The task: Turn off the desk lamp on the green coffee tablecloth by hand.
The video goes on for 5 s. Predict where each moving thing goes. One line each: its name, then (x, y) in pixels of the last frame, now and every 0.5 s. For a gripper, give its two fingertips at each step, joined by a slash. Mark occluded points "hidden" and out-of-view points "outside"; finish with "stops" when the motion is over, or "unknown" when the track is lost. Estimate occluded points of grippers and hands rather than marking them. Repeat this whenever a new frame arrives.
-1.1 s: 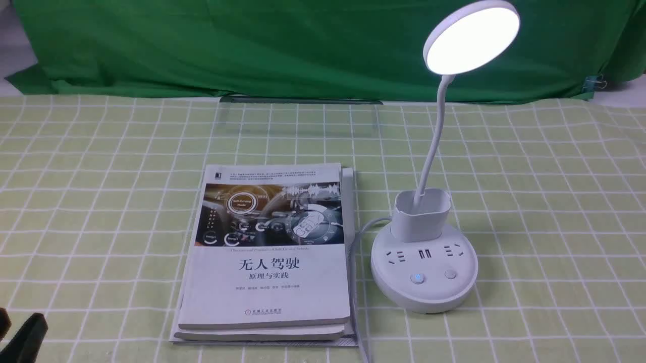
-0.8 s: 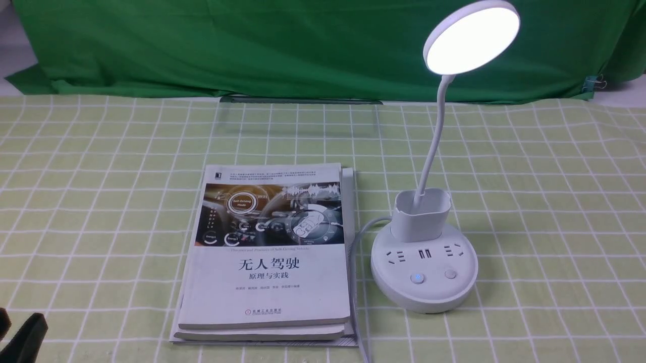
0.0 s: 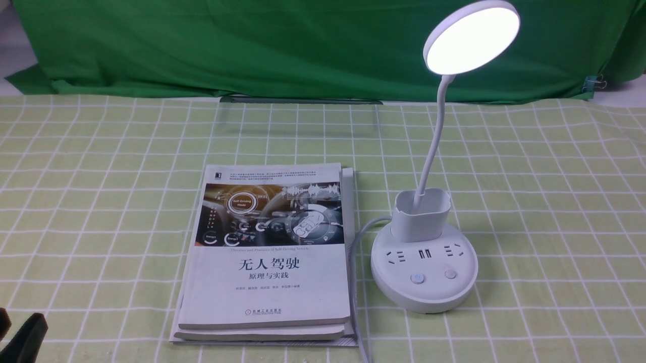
robot's right gripper: outside outside outside outside (470, 234)/(473, 233) (445, 234)/(448, 233) (441, 247)/(444, 246) (438, 245)/(441, 244) (439, 243)/(442, 242) (458, 232)/(461, 231) (546, 258)/(550, 256)

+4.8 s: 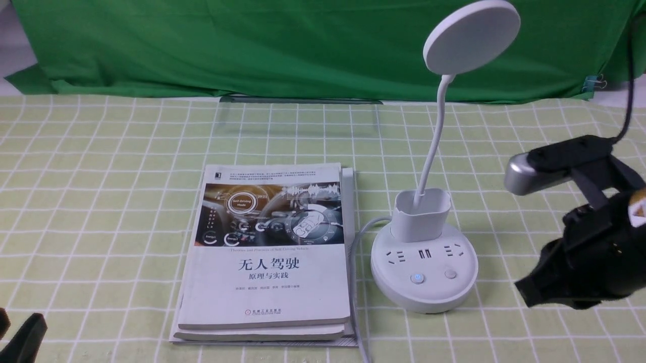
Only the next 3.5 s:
robot's right gripper: (516, 252)/(519, 251) (573, 196)/(579, 194) outside outside outside outside outside outside

